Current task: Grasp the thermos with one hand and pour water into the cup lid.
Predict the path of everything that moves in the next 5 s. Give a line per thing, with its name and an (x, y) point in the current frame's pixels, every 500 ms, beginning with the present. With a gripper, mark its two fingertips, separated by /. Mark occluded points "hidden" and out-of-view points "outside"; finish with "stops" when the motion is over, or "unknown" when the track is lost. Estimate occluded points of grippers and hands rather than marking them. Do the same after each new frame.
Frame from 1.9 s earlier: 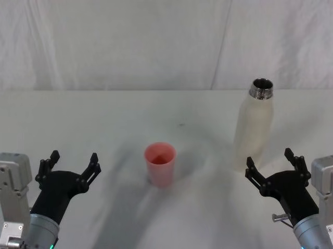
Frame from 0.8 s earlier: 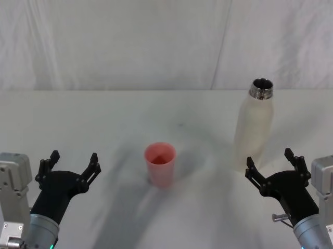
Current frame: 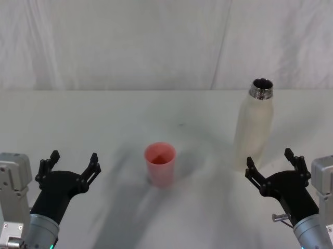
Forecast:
robot's right gripper: (249, 158)/(285, 151) (249, 158)/(285, 151) (249, 158)/(285, 151) (251, 154)/(286, 146) (248, 150)/(281, 142) (243, 145)/(275, 138) (241, 140)/(272, 134) (238, 136)/(268, 129) (235, 133)/(265, 126) (233, 131)/(263, 124) (234, 131)/(262, 124)

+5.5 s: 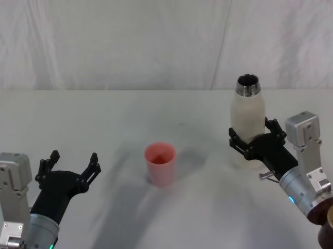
cream thermos bottle: (248, 122) (246, 107) (237, 109) (222, 120) (219, 125) (219, 129) (217, 130) (216, 128) (217, 126) (218, 123) (219, 122)
robot's right gripper: (231, 129)/(259, 117) (230, 112)/(260, 95) (223, 120)/(249, 97) (212, 134)/(232, 107) (207, 142)/(222, 113) (210, 142)/(221, 113) (210, 142)/(218, 114) (210, 140)/(215, 112) (210, 139)/(215, 110) (212, 137)/(217, 108) (213, 135)/(218, 106)

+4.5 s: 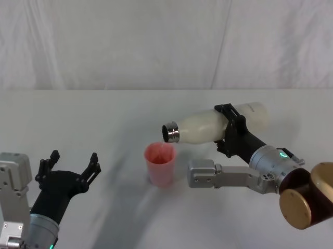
cream thermos bottle: (218, 123) (219, 122) (219, 120) (219, 119) (219, 119) (219, 119) (216, 122) (215, 121) (218, 116) (225, 109) (237, 100)
robot's right gripper: (212, 137)/(217, 108) (213, 135)/(218, 106) (213, 134)/(217, 105) (213, 133)/(218, 104) (213, 132)/(217, 104) (213, 132)/(217, 103) (210, 135)/(215, 106) (207, 134)/(216, 105) (210, 128)/(223, 99) (212, 122)/(232, 94) (222, 109)/(250, 87)

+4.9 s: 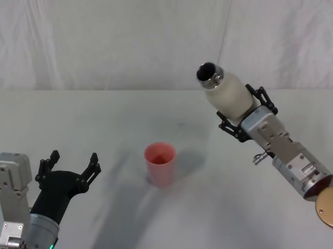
cream thermos bottle: (234, 101) (249, 93) (262, 99) (273, 106) (279, 117) (278, 124) (278, 126) (277, 128) stops
robot's right gripper: (219, 111)/(246, 88) (232, 104)/(263, 86) (245, 104)/(277, 93) (255, 112)/(286, 104) (260, 122)/(291, 116) (260, 128)/(290, 122) (258, 131)/(287, 124) stops

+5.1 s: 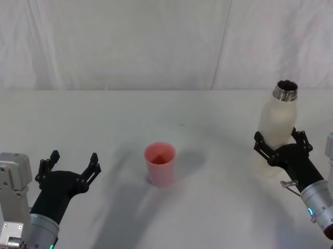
robot's right gripper: (257, 133)/(287, 127) (257, 133)/(287, 127) (262, 135)/(294, 128) (263, 137)/(295, 131) (263, 141)/(294, 134) (266, 146)/(298, 139) (260, 158)/(293, 150) (251, 166)/(283, 157) stops

